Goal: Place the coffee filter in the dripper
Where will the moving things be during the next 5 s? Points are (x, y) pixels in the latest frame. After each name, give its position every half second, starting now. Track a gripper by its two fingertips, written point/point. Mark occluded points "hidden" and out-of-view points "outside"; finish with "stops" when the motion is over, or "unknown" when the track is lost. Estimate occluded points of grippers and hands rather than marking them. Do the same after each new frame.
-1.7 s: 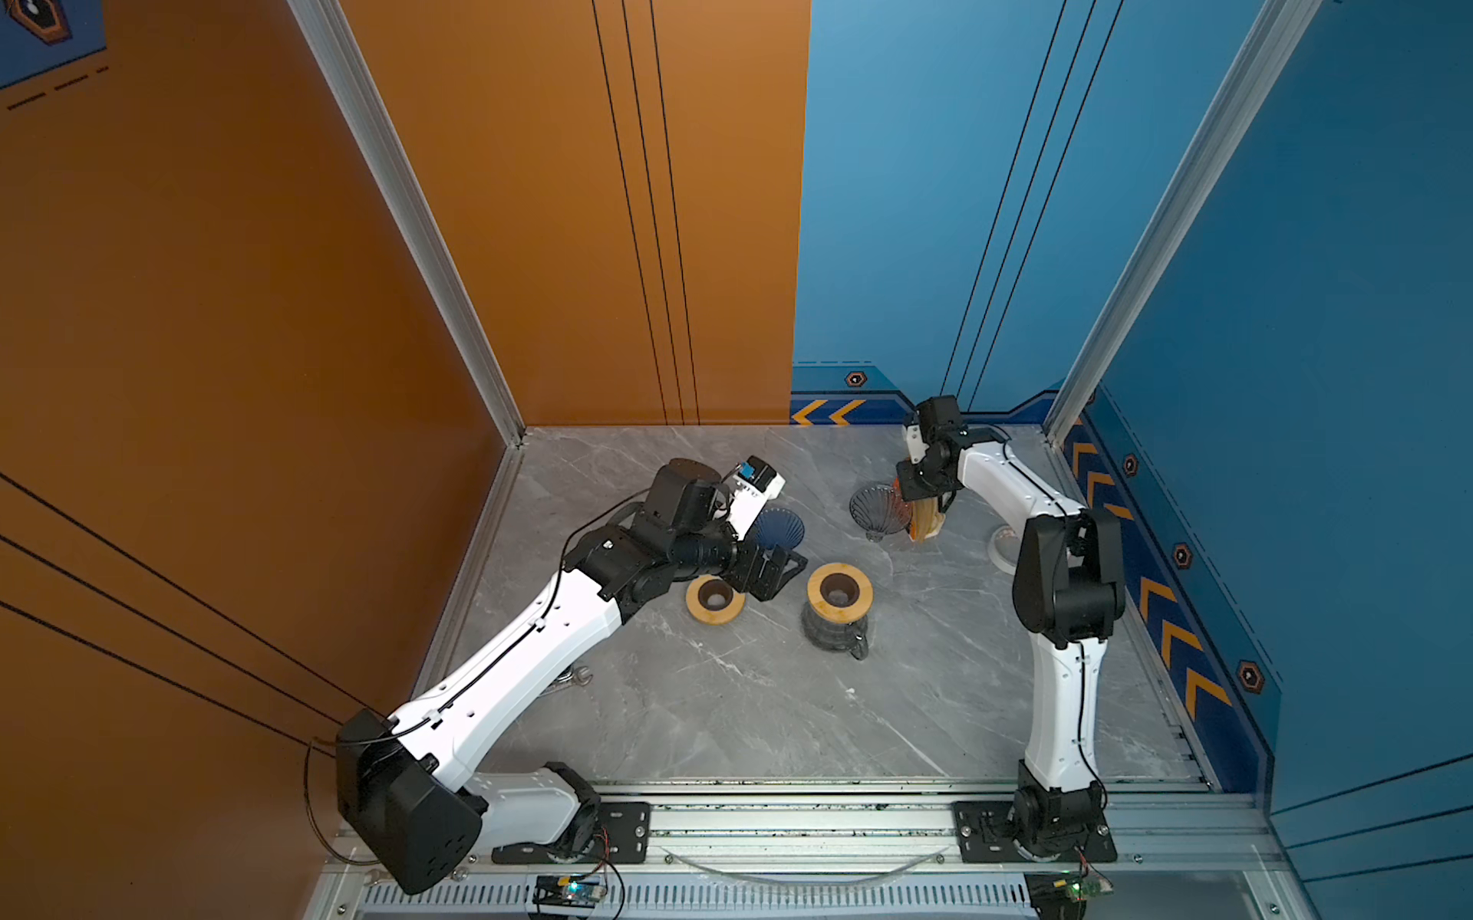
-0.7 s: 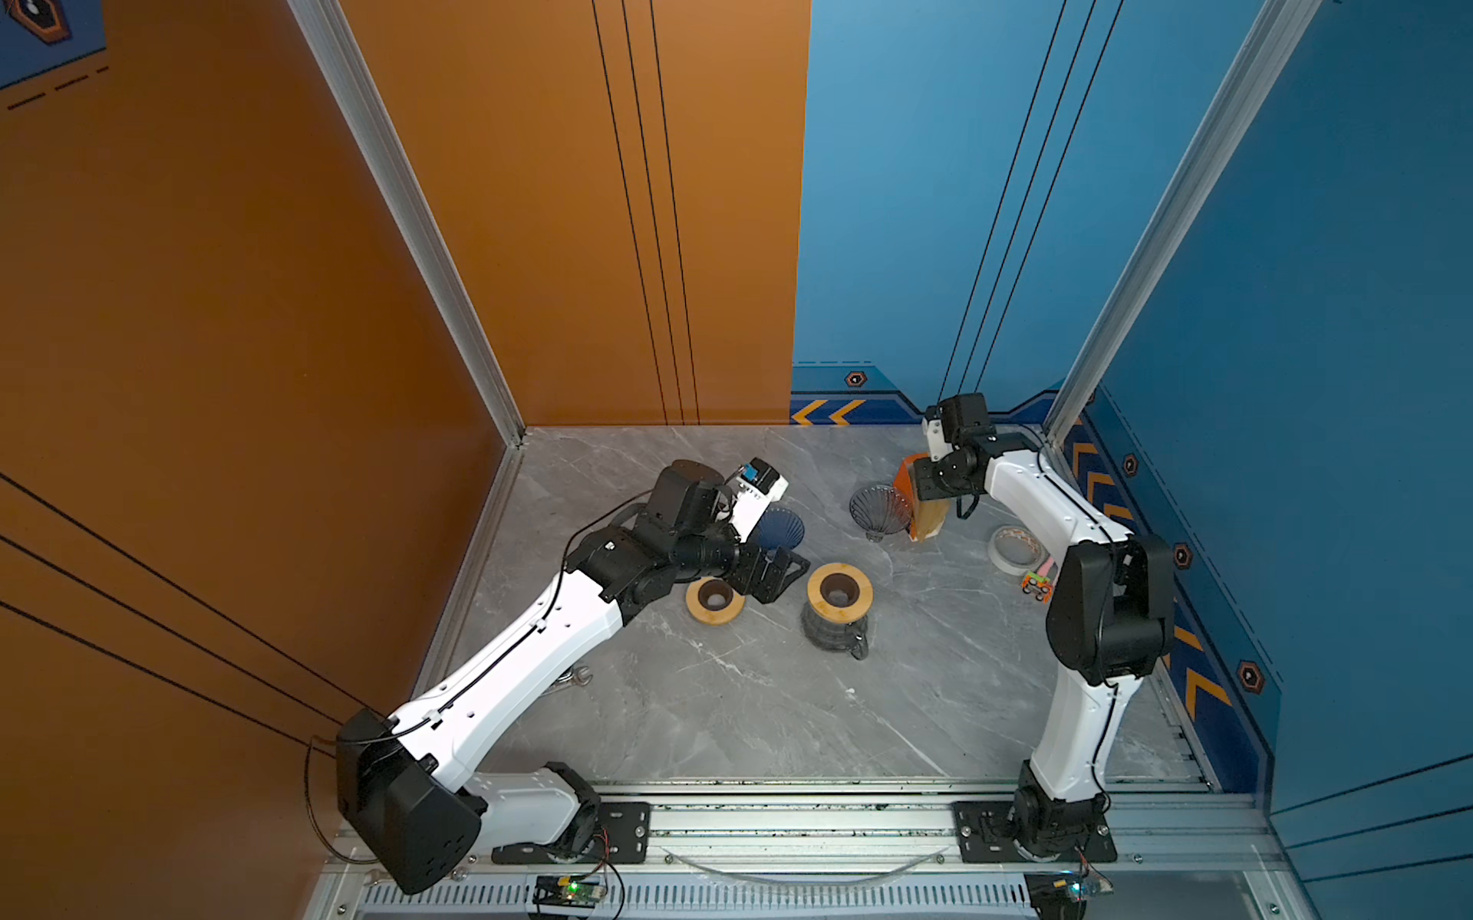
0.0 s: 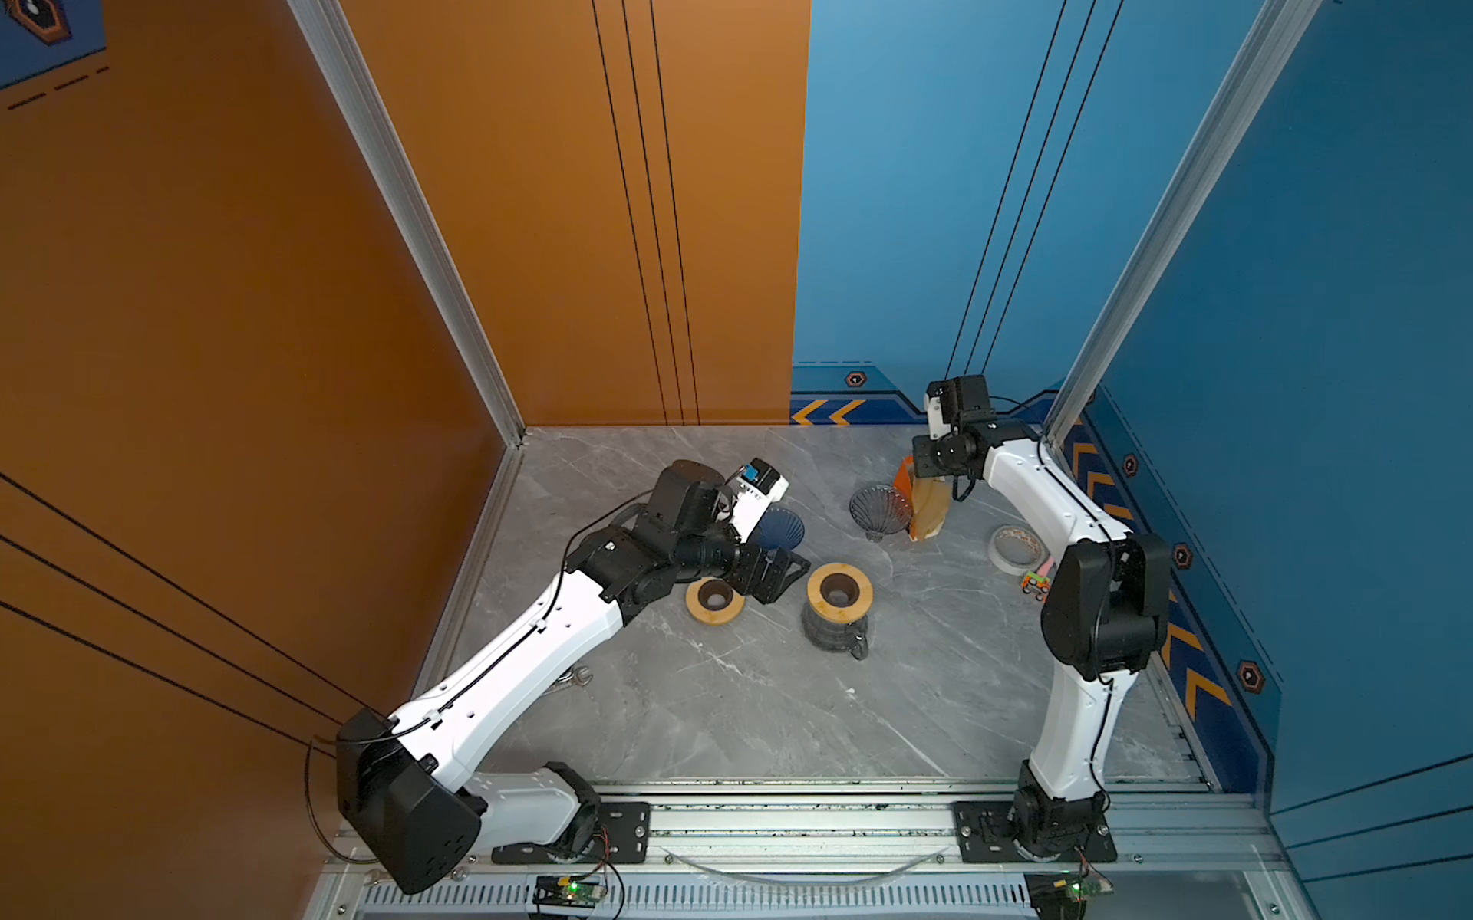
brown paper coffee filter: (930, 506) (920, 512) (915, 525) (912, 544) (910, 563) (923, 567) (939, 564) (938, 547) (931, 526) stops
robot's left gripper: (763, 534)/(808, 568) (762, 537)/(809, 568) (754, 531)/(803, 557) (746, 523)/(793, 549) (745, 523)/(792, 548) (737, 525)/(790, 542) (725, 527)/(776, 523) (733, 524)/(787, 521) stops
robot's right gripper: (929, 457)/(931, 457) (925, 452)/(927, 451) (917, 492)/(919, 492) (889, 536)/(891, 536) (901, 542)/(902, 542) (940, 547)/(942, 547) (953, 540)/(955, 540) (960, 526)/(961, 527) (943, 500)/(944, 500) (937, 495)/(938, 495) (929, 501)/(930, 500)

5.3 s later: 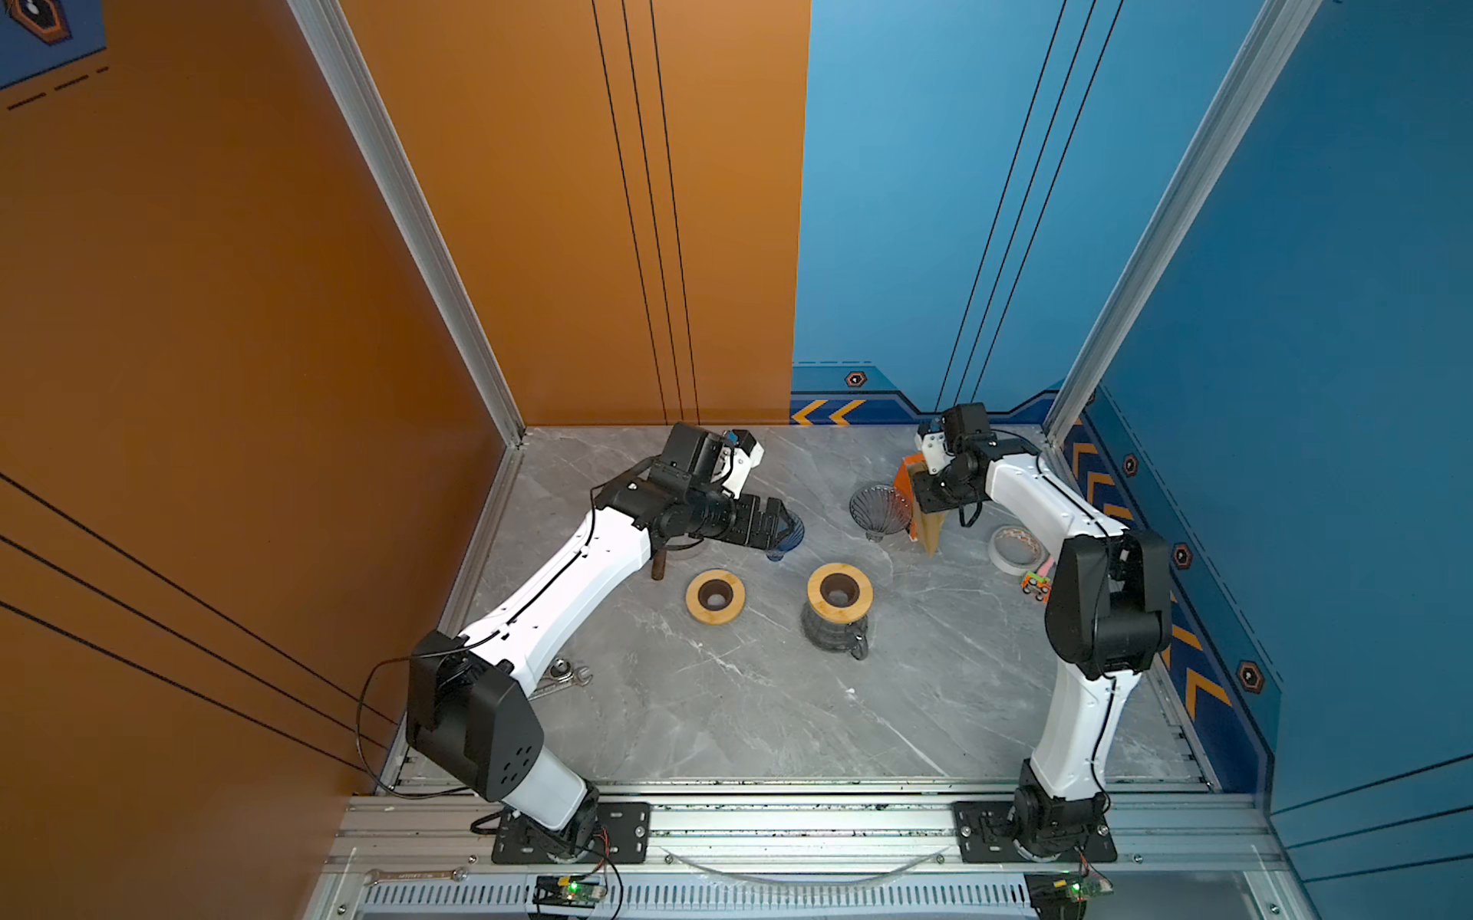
blue ribbed dripper: (778, 534) (778, 534) (778, 534) (778, 534) (778, 534) (778, 534) (778, 534) (778, 534) (780, 531) (785, 512) (815, 545)
robot's left gripper: (743, 518)/(793, 527) (743, 519)/(792, 528) (737, 518)/(788, 525) (728, 531)/(774, 526) (728, 526)/(762, 517) (740, 531)/(767, 523) (748, 532)/(766, 527) (754, 535)/(761, 533) (758, 534)/(760, 533) (762, 517)/(765, 516) (790, 546)/(793, 545)
robot's right gripper: (921, 499)/(930, 497) (934, 476)/(959, 473) (920, 529)/(939, 529) (890, 592)/(920, 586) (884, 624)/(929, 610) (891, 637)/(937, 623) (893, 640)/(940, 625) (893, 644)/(940, 632) (893, 644)/(941, 631) (902, 641)/(950, 631) (910, 647)/(958, 636)

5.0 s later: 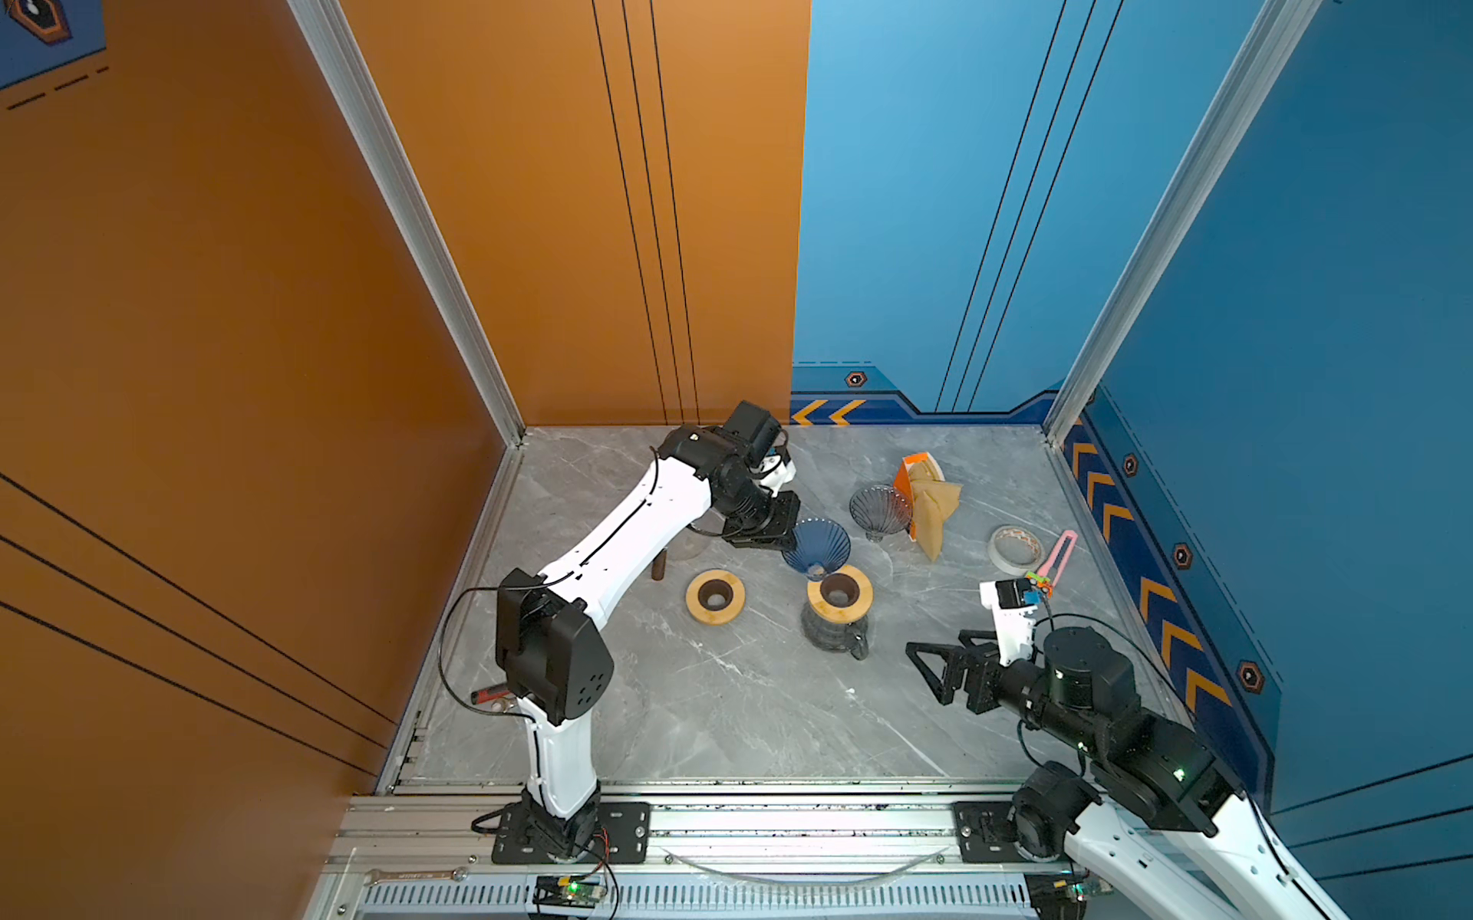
blue ribbed dripper: (817, 547) (837, 559) (852, 568) stops
robot's left gripper: (792, 546)/(795, 546) (823, 556)/(826, 556) (827, 565)/(830, 565) (824, 563)/(827, 563) (823, 562)/(826, 562) (818, 566)/(821, 566) (819, 567)/(823, 568) (809, 564)/(832, 566) (788, 525)/(842, 533) (767, 513)/(813, 532) (767, 497)/(812, 519)
robot's right gripper: (910, 648)/(958, 636) (910, 649)/(959, 638) (910, 650)/(959, 638) (910, 650)/(958, 639) (910, 650)/(958, 639) (910, 650)/(958, 639) (910, 650)/(958, 639) (909, 650)/(957, 639) (918, 621)/(956, 616) (937, 564)/(962, 566) (930, 538)/(950, 538)

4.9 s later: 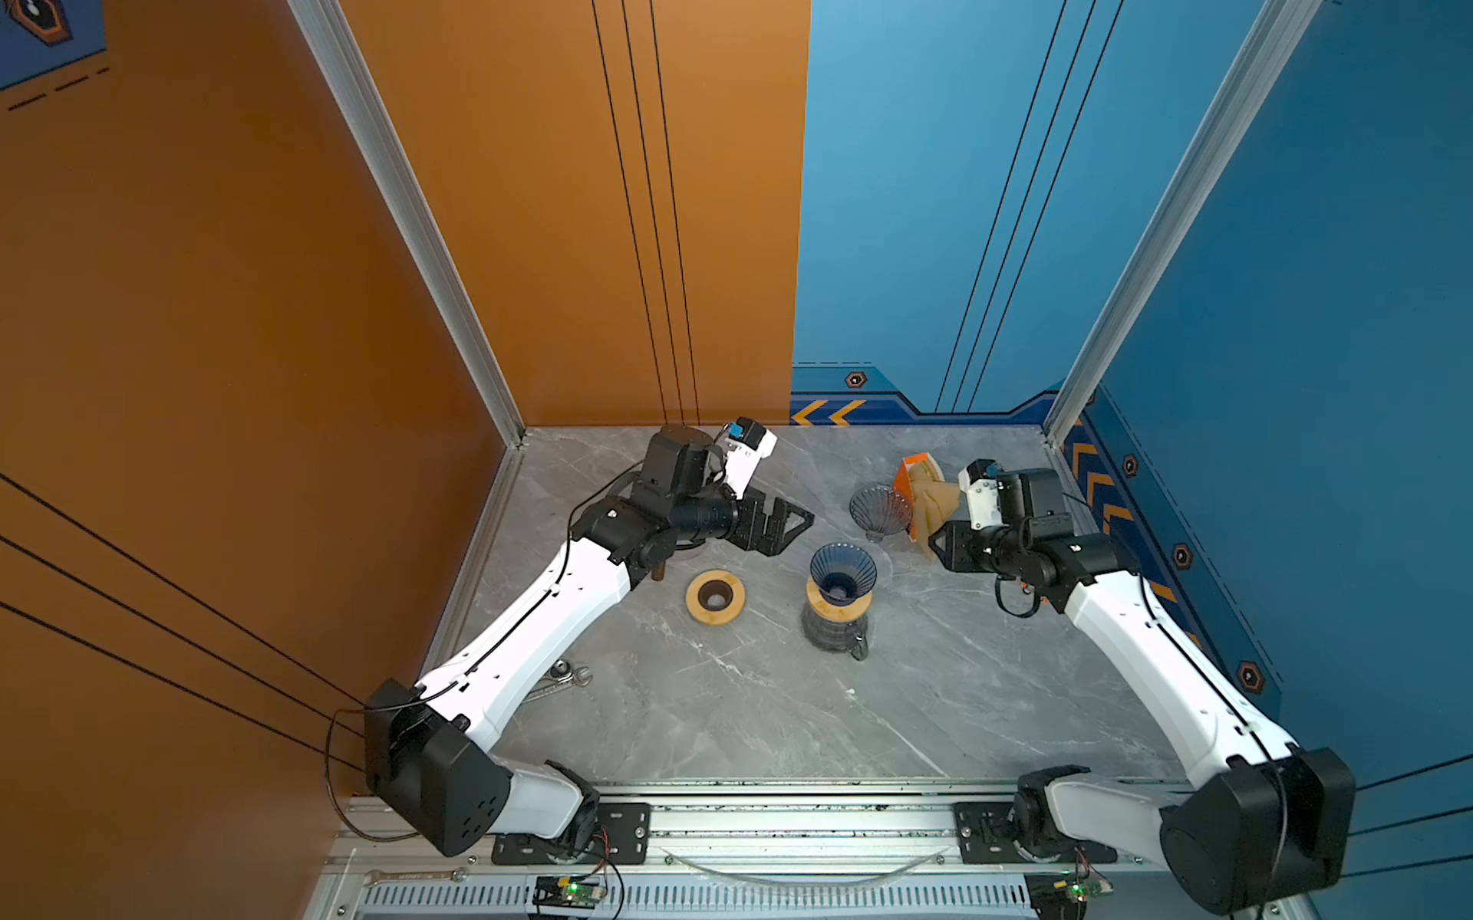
brown paper coffee filter: (932, 517) (931, 519) (930, 520) (930, 520) (928, 520) (928, 515) (920, 522) (909, 534) (884, 558) (855, 571) (838, 580)
robot's left gripper: (767, 499)/(812, 520) (761, 490)/(806, 511) (762, 488)/(807, 511) (766, 490)/(811, 514) (766, 490)/(811, 515) (766, 491)/(811, 515) (763, 492)/(808, 516) (748, 487)/(794, 509) (739, 479)/(785, 504) stops
robot's right gripper: (933, 540)/(955, 541) (926, 525)/(941, 525) (925, 511)/(936, 510) (918, 515)/(927, 514) (922, 517)/(923, 517) (928, 506)/(930, 506) (934, 515)/(936, 515) (912, 534)/(914, 533) (871, 554)/(872, 553) (849, 570)/(856, 564) (840, 574)/(863, 554)

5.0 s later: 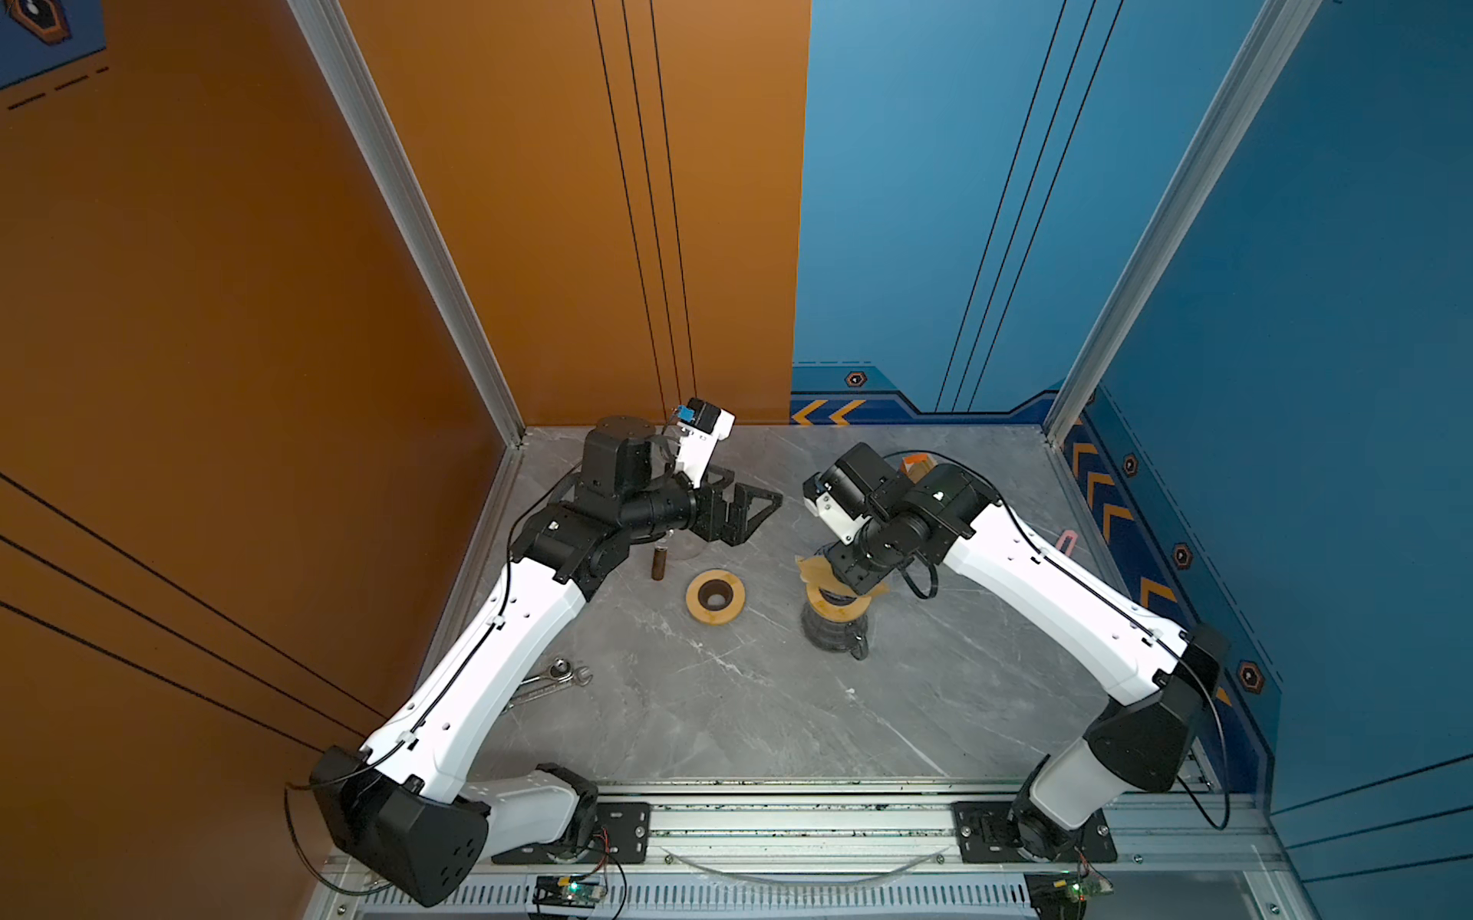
robot's left gripper: (734, 477)/(779, 500) (723, 472)/(769, 490) (707, 463)/(749, 469) (719, 503)/(769, 508) (759, 590)/(819, 580) (777, 597)/(831, 579) (780, 603)/(834, 586) (775, 576)/(827, 558) (774, 569)/(826, 555) (781, 562)/(833, 553) (786, 564)/(838, 557)
robot's right gripper: (840, 574)/(863, 554) (856, 570)/(904, 542) (862, 566)/(915, 548) (870, 562)/(922, 547) (863, 583)/(911, 558) (855, 583)/(903, 558) (855, 562)/(903, 545) (857, 552)/(907, 541) (857, 566)/(905, 556) (856, 575)/(905, 571) (850, 575)/(898, 573)

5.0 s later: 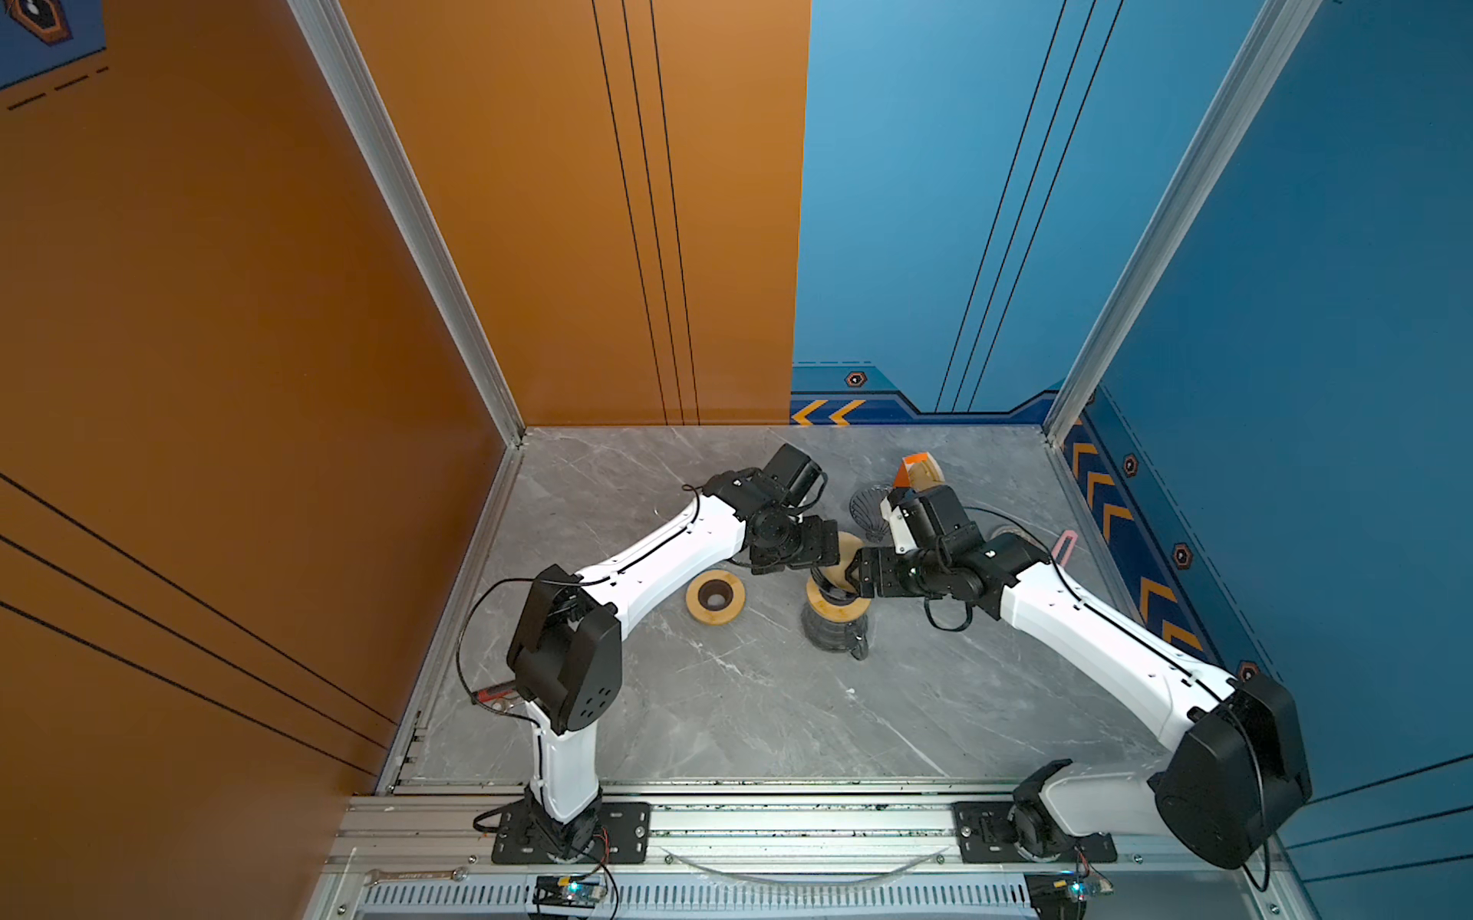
robot's left gripper: (786, 564)/(838, 557) (787, 569)/(838, 563) (793, 561)/(849, 554) (788, 555)/(841, 547) (788, 572)/(840, 565) (781, 582)/(831, 578) (776, 584)/(826, 582) (777, 583)/(825, 581) (776, 573)/(828, 569) (772, 547)/(827, 543) (727, 577)/(781, 582)
robot's right gripper: (850, 575)/(898, 573) (841, 577)/(890, 579) (847, 567)/(897, 570) (855, 551)/(901, 552) (850, 566)/(893, 561) (853, 569)/(898, 563) (850, 575)/(896, 567) (853, 574)/(899, 565) (863, 543)/(909, 537) (884, 563)/(927, 559) (881, 607)/(925, 596)

